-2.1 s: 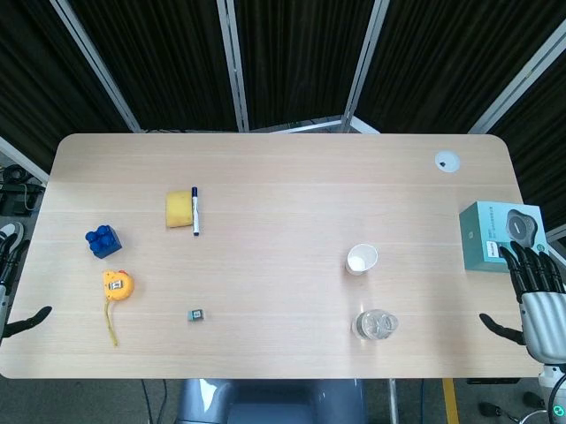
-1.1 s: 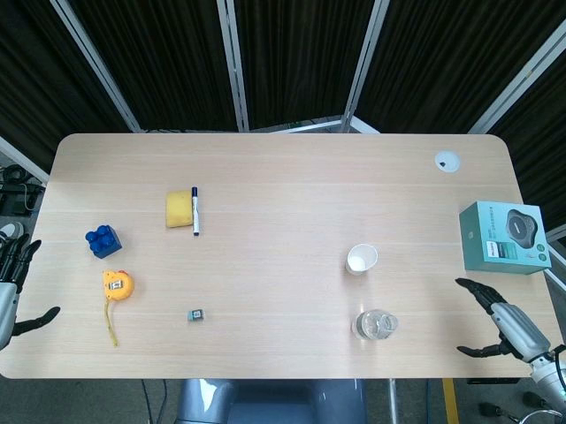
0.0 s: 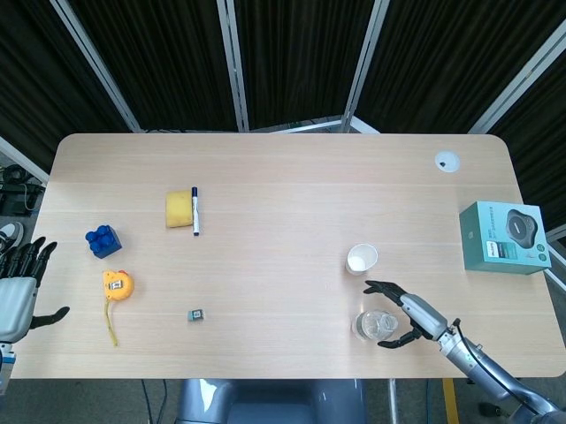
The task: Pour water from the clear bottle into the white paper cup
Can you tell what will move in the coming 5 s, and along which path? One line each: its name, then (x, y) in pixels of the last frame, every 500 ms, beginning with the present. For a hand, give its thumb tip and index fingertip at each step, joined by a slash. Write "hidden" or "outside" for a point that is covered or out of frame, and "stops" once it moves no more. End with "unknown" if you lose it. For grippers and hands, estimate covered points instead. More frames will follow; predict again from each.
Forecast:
clear plastic water bottle: (374, 324) (374, 324) (370, 324) (387, 305) (418, 281) (440, 270) (436, 269) (429, 265) (431, 261) (435, 259) (437, 259)
right robot hand: (378, 344)/(363, 291) (364, 349)/(348, 299) (356, 341)/(347, 313) (370, 318)/(368, 303) (402, 293)/(403, 274) (433, 283)/(436, 256) (435, 285)/(437, 253) (426, 281)/(427, 248) (424, 276)/(424, 243) stops

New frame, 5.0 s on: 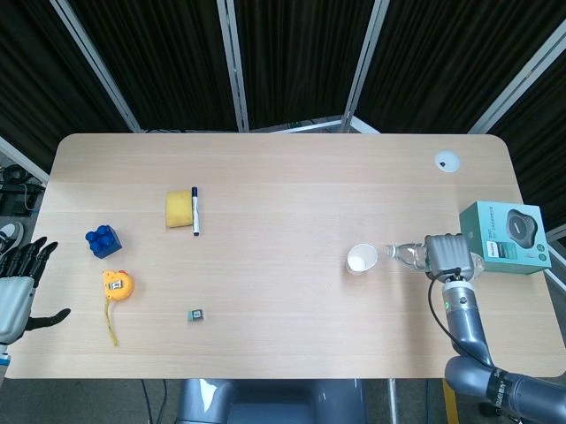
clear plastic water bottle: (437, 259) (437, 258) (438, 257) (438, 257) (429, 254) (419, 258) (403, 278) (361, 302) (337, 303) (341, 303) (348, 306)
right robot hand: (427, 273)/(425, 239) (428, 272)/(426, 238) (429, 272)/(426, 238) (429, 272)/(427, 238) (418, 270)/(419, 237) (407, 272)/(412, 246) (383, 290)/(385, 276) (344, 318)/(342, 304) (322, 317)/(319, 303) (326, 316)/(322, 299) (336, 325)/(328, 292)

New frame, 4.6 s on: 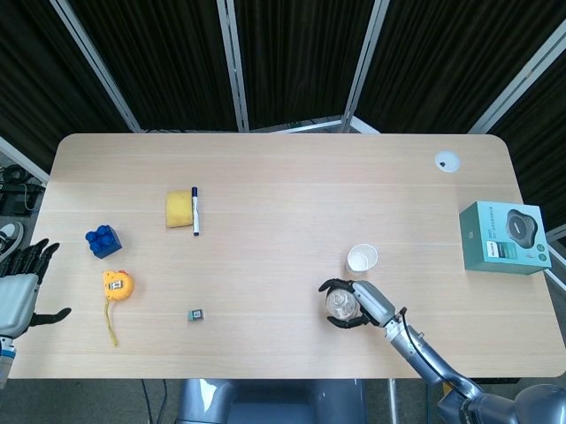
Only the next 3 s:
clear plastic water bottle: (342, 304) (350, 307) (354, 309) stops
right robot hand: (327, 318)/(319, 291) (340, 328)/(331, 292) (351, 334)/(340, 281) (367, 337)/(356, 276) (401, 338)/(393, 276) (440, 325)/(448, 261) (475, 306)/(505, 239)

